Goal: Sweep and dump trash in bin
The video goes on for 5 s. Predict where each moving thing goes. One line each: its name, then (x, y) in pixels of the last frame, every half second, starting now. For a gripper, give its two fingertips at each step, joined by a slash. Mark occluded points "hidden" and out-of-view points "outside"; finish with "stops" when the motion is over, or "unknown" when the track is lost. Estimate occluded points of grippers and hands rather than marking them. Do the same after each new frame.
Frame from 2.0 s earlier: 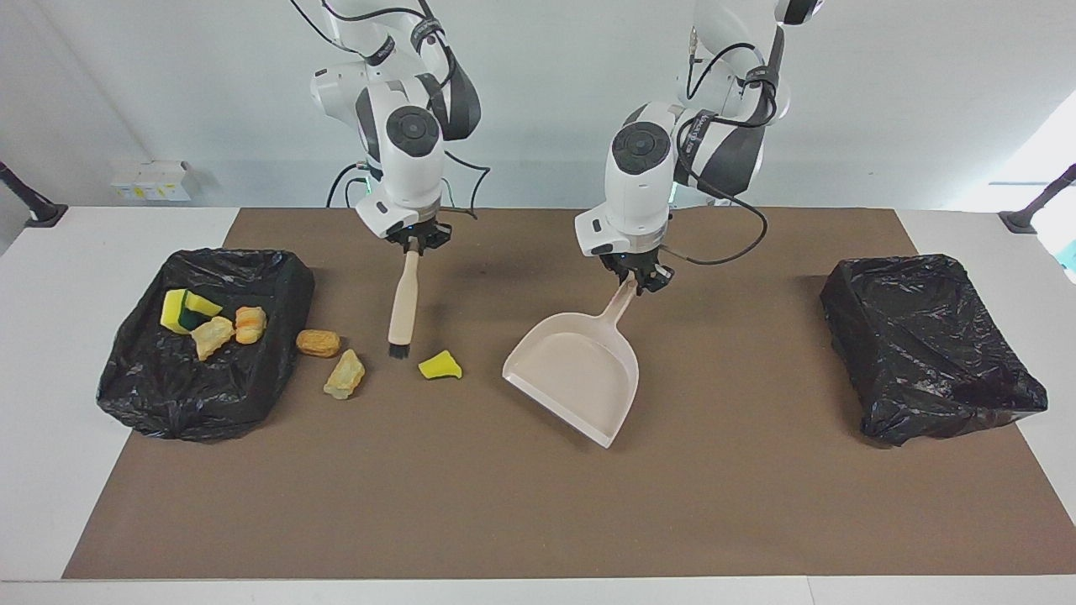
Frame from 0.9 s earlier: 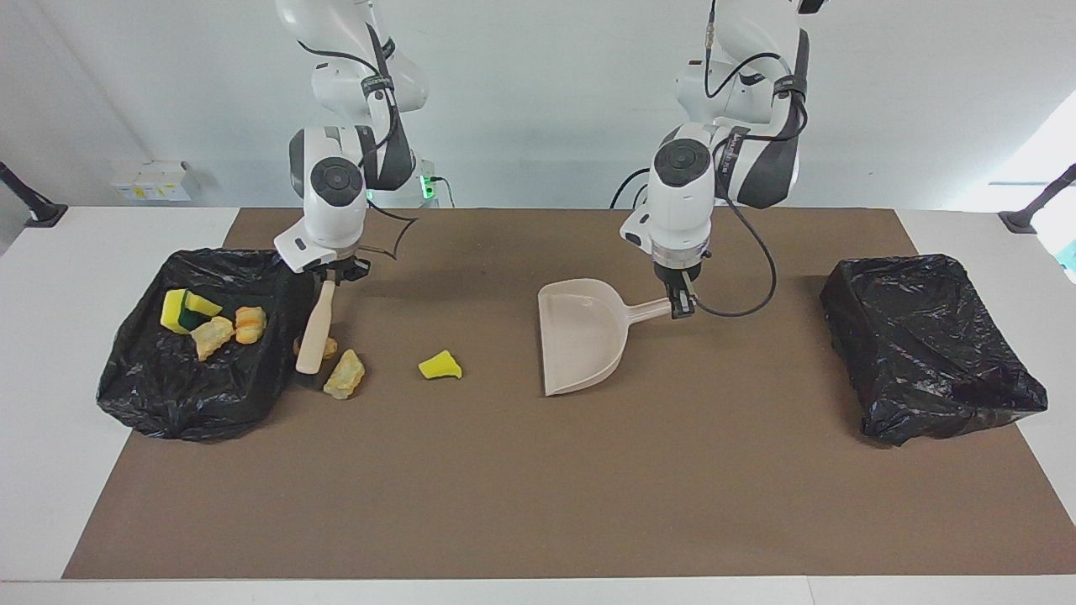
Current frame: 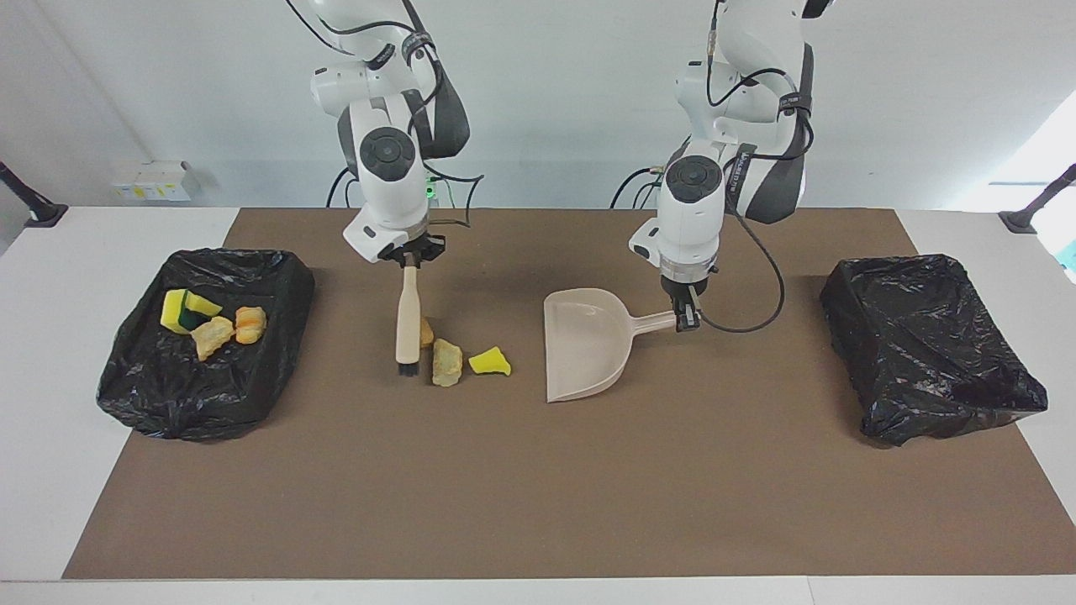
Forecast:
beige hand brush: (409, 316) (348, 329) (401, 331) (436, 343) (505, 332) (553, 320) (560, 310) (522, 297) (491, 272) (524, 275) (540, 291)
yellow sponge piece: (489, 361) (489, 361) (489, 361) (506, 363) (559, 349) (600, 346) stops
pale yellow food chunk: (446, 363) (446, 363) (447, 363) (469, 363) (527, 346) (576, 339) (581, 338) (551, 336) (564, 339) stops
orange-brown nugget: (420, 333) (414, 331) (423, 333) (458, 331) (513, 312) (519, 299) (519, 299) (518, 298) (519, 297) (523, 302) (543, 322)
robot's right gripper: (402, 265)/(415, 265) (352, 278)/(364, 278) (396, 282)/(407, 281) (432, 294)/(443, 294) (497, 285)/(508, 283) (552, 271)/(563, 269) (548, 258)/(560, 256) (507, 237)/(518, 238) (519, 227)/(528, 232) (559, 237)/(567, 242) (554, 250)/(565, 251)

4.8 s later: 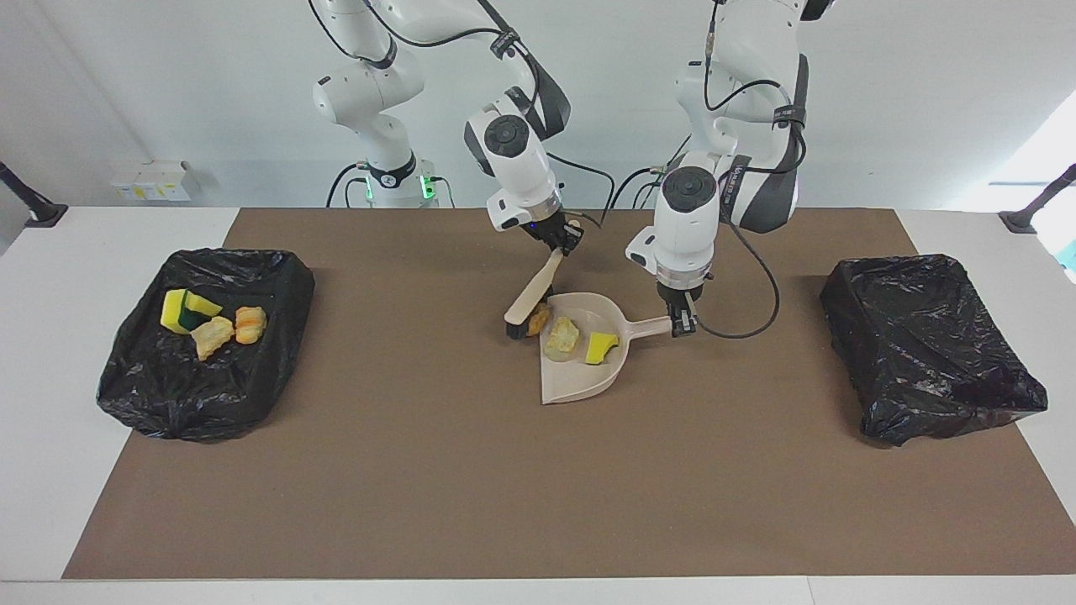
beige hand brush: (533, 291) (554, 291) (570, 287) (547, 280) (507, 277) (541, 266) (558, 261) stops
beige dustpan: (587, 344) (587, 344) (587, 344) (589, 341) (609, 341) (666, 336) (752, 324) (829, 314) (907, 306) (958, 308) (987, 311)
yellow sponge piece: (600, 346) (604, 351) (606, 357) (608, 359) (628, 360) (685, 359) (775, 348) (857, 337) (942, 324) (994, 323) (1022, 324)
pale yellow food chunk: (562, 338) (570, 345) (575, 350) (578, 349) (596, 347) (651, 342) (739, 332) (819, 321) (901, 313) (948, 316) (972, 319)
orange-brown nugget: (536, 319) (556, 328) (568, 331) (574, 325) (597, 321) (653, 315) (735, 305) (808, 294) (883, 287) (925, 290) (947, 294)
robot's left gripper: (674, 322)/(677, 336) (674, 323)/(677, 336) (674, 323)/(677, 337) (676, 324)/(679, 337) (699, 325)/(702, 339) (766, 329)/(769, 344) (863, 312)/(869, 326) (975, 284)/(987, 297) (1042, 255)/(1057, 267) outside outside
robot's right gripper: (556, 250)/(566, 253) (565, 247)/(576, 245) (573, 237)/(584, 235) (517, 232)/(529, 231) (496, 227)/(508, 227) (529, 223)/(540, 222) (550, 221)/(564, 221) (536, 215)/(578, 215) (486, 218)/(535, 216) (393, 235)/(448, 230) (323, 245)/(382, 239)

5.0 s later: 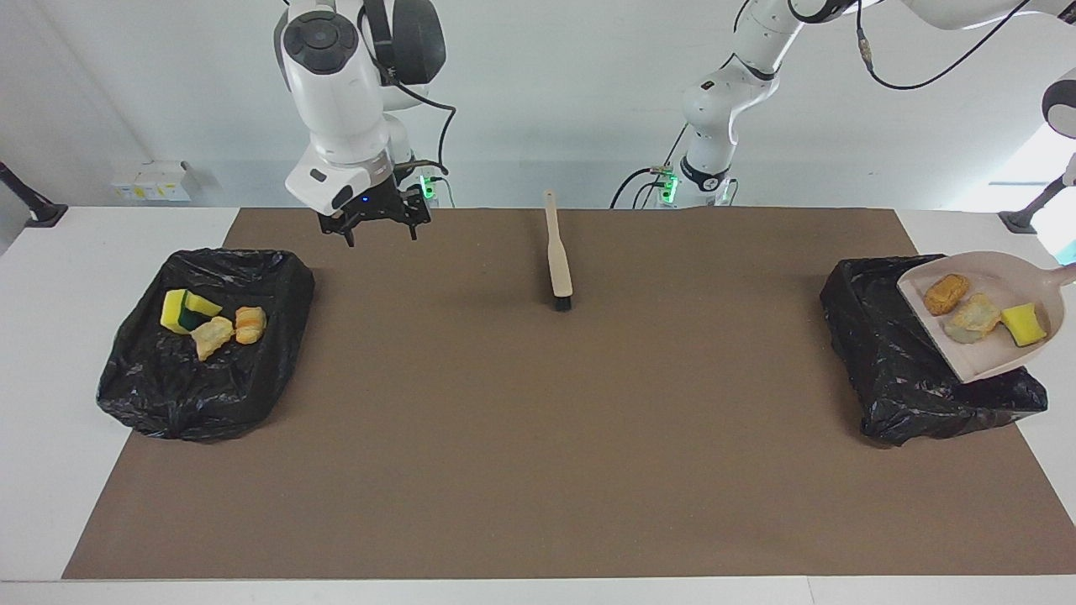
beige dustpan: (987, 311) (997, 314) (1022, 314) (1040, 315) (1043, 307) (1037, 289) (1006, 291) (946, 312) (873, 339) (779, 369) (734, 389)
yellow sponge piece: (1022, 324) (1024, 328) (1028, 331) (1044, 334) (1031, 326) (981, 337) (962, 344) hidden (962, 344) stops
pale yellow food chunk: (972, 319) (978, 323) (919, 349) (916, 365) stops
orange-brown nugget: (947, 294) (953, 297) (890, 316) (879, 319) (879, 319) (879, 319) (879, 319) hidden hidden (879, 319) (879, 319)
robot's left gripper: outside outside outside outside outside outside outside (1046, 228)/(1065, 241) (959, 244)/(979, 254) (806, 269)/(826, 276) (730, 300)/(748, 305)
robot's right gripper: (318, 245)/(377, 239) (270, 241)/(331, 243) (244, 237)/(304, 242) (249, 229)/(309, 233) stops

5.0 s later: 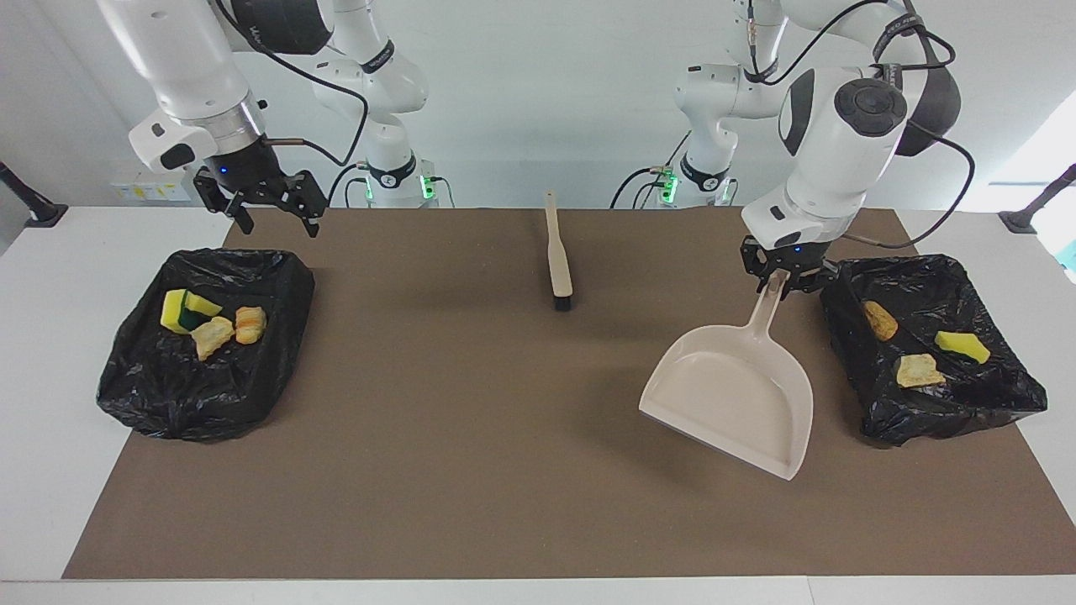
beige dustpan: (733, 390) (671, 406) (608, 422) (581, 419) (560, 417) stops
robot's left gripper: (721, 303)/(739, 308) (653, 323)/(670, 327) (608, 328)/(624, 330) (573, 328)/(589, 330) (555, 330)/(571, 331) (551, 334)/(571, 335) (562, 341)/(609, 342) (654, 346)/(705, 347) (747, 278)/(802, 276) (805, 218)/(863, 218) (812, 211)/(870, 209)

